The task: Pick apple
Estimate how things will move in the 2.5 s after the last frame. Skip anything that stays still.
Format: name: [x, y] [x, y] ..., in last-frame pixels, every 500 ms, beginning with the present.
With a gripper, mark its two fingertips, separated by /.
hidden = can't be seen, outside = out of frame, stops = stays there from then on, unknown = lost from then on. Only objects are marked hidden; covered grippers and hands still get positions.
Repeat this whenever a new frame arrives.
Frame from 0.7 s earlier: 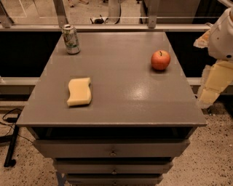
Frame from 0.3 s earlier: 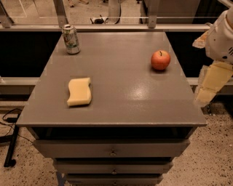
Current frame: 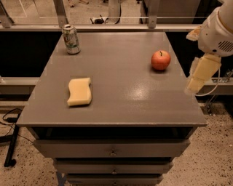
robot gripper: [189, 93]/[187, 37] [177, 77]/[181, 29] [167, 70]/[175, 28] [160, 68]/[171, 32] [159, 70]/[170, 39] [156, 67]/[163, 48]

